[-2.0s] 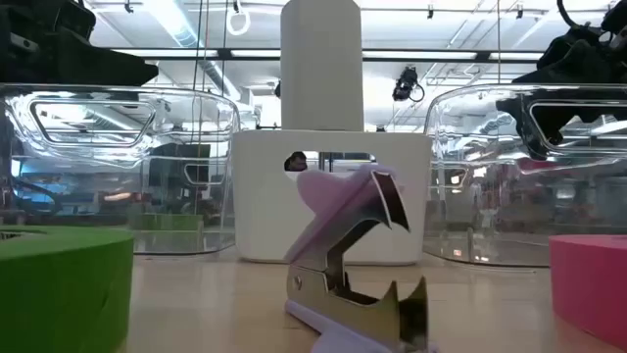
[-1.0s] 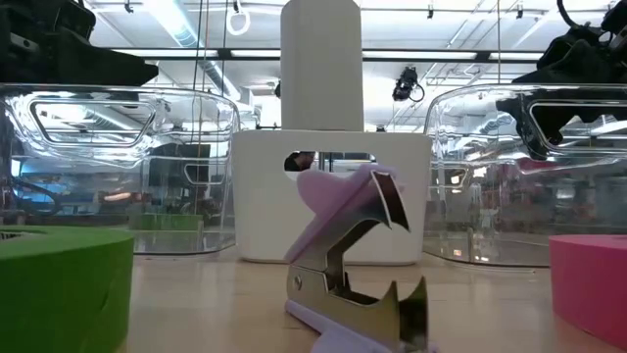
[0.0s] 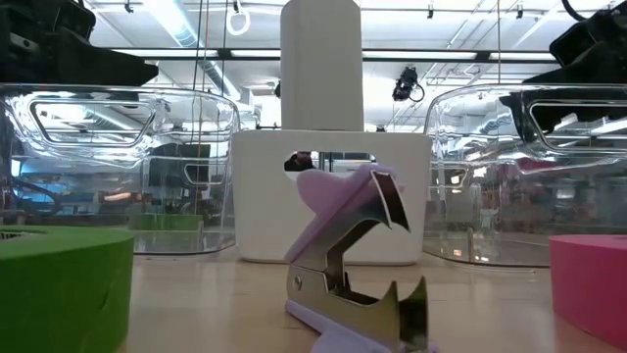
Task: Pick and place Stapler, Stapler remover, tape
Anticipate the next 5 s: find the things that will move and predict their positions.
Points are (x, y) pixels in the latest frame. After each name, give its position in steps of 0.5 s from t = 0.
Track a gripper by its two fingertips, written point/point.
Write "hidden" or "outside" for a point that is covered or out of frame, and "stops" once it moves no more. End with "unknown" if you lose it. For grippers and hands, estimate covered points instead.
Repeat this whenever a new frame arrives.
grey staple remover: (489, 218) (489, 218) (489, 218) (489, 218) (489, 218) (489, 218) (489, 218) (489, 218) (489, 218) (489, 218) (479, 194)
robot's left gripper: (157, 73)/(143, 66) (157, 70)/(144, 64) (158, 66)/(145, 59) (162, 70)/(151, 64) (167, 73)/(159, 67) (168, 65)/(160, 59) stops
robot's right gripper: (521, 89)/(503, 102) (504, 47)/(490, 60) (506, 25)/(492, 43) (494, 25)/(487, 41) (509, 97)/(519, 99) (490, 154)/(503, 154) (481, 191)/(502, 186) (479, 213)/(500, 205) (475, 224)/(495, 216) (480, 222)/(489, 220) (472, 207)/(480, 205)

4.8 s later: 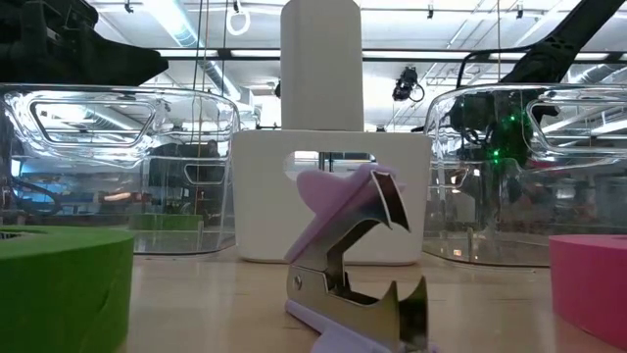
grey staple remover: (489, 218) (465, 158) (423, 79) (362, 39) hidden hidden hidden hidden hidden hidden hidden
robot's right gripper: (479, 222)/(487, 219) (459, 162)/(466, 162) (417, 69)/(420, 78) outside/(357, 14) (327, 26)/(328, 44) (321, 22)/(327, 57) (357, 101)/(370, 112) (384, 138)/(401, 144) (388, 160)/(408, 165) (390, 177)/(411, 181) (394, 197)/(417, 202)

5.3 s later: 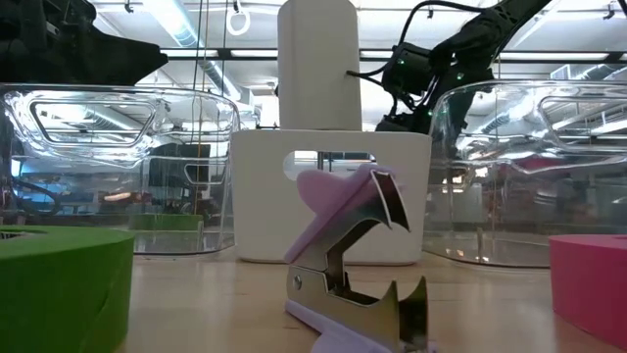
black stapler: hidden hidden hidden hidden hidden hidden (385, 50) (376, 31) (361, 0) hidden (369, 0)
clear plastic bin: (549, 174) (553, 174) (553, 174) (559, 172) stops
robot's left gripper: (167, 59)/(159, 52) (167, 59)/(159, 52) (167, 59)/(159, 52) (167, 59)/(159, 52) (167, 59)/(159, 52) (167, 59)/(159, 52) (166, 47)/(158, 38) (180, 2)/outside outside outside outside
robot's right gripper: (387, 197)/(409, 203) (393, 201)/(416, 205) (390, 203)/(414, 210) (392, 217)/(406, 221) (399, 213)/(407, 215) (407, 161)/(414, 165) (404, 77)/(408, 87) outside/(376, 11) outside outside outside

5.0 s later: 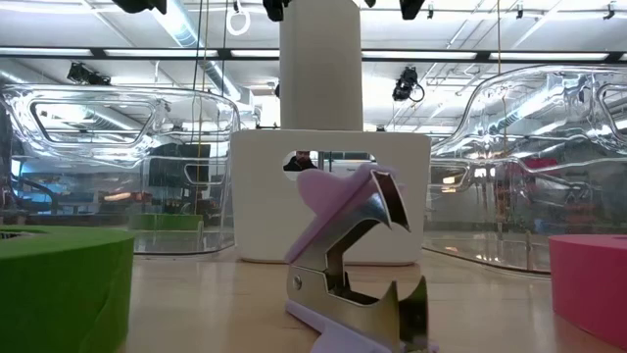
black stapler: (369, 0) hidden (367, 0) (353, 0) (345, 2) (318, 11) (237, 49) (186, 114) (183, 172) (190, 172) (172, 183)
robot's left gripper: outside outside outside outside outside outside (226, 38)/(225, 24) (190, 105)/(193, 95) (186, 158)/(191, 145) (188, 158)/(193, 142) (189, 158)/(198, 130)

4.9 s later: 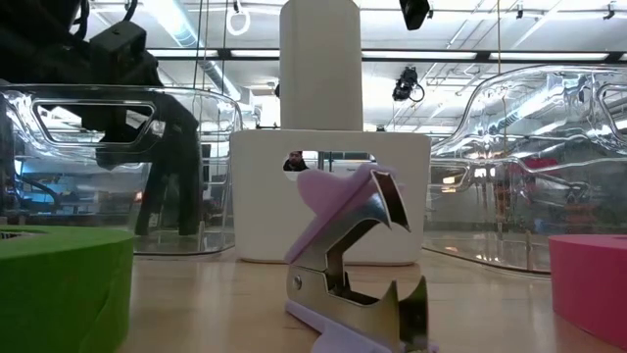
black stapler: (171, 182) (174, 185) (174, 222) stops
green tape roll: (166, 223) (166, 223) (166, 223) (166, 223) (166, 223) (166, 223) (166, 223) (165, 222) (163, 220) (161, 217) (157, 211)
robot's left gripper: (188, 161)/(198, 131) (204, 118)/(212, 99) (201, 110)/(204, 95) (146, 96)/(141, 93) (132, 110)/(136, 112) (133, 137)/(142, 137) (147, 177)/(159, 178) (141, 201)/(152, 204) (146, 208)/(157, 210) (140, 214)/(150, 218) (139, 215)/(150, 218)

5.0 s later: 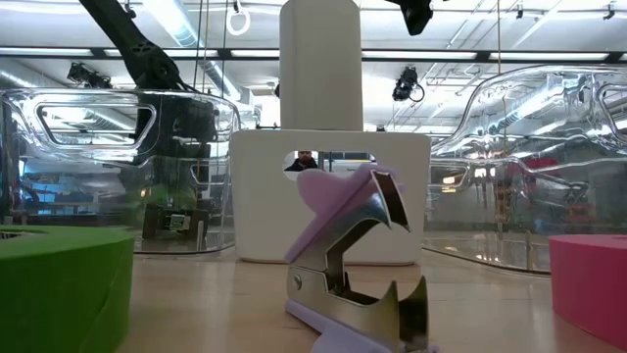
green tape roll: (157, 211) (156, 217) (156, 219) (157, 219) (159, 213) (161, 207) (168, 170) (187, 85) (208, 33) (229, 28) (251, 23)
robot's left gripper: (139, 215)/(150, 218) (150, 213)/(161, 215) (150, 211)/(161, 214) (148, 210)/(161, 215) (139, 217)/(151, 222) (144, 222)/(149, 224) (149, 184)/(154, 185) (173, 90)/(178, 88) (214, 41)/(219, 38) (235, 18)/(242, 18) (237, 12)/(244, 15)
robot's right gripper: outside outside outside outside outside outside outside outside outside outside/(321, 8) outside/(313, 5)

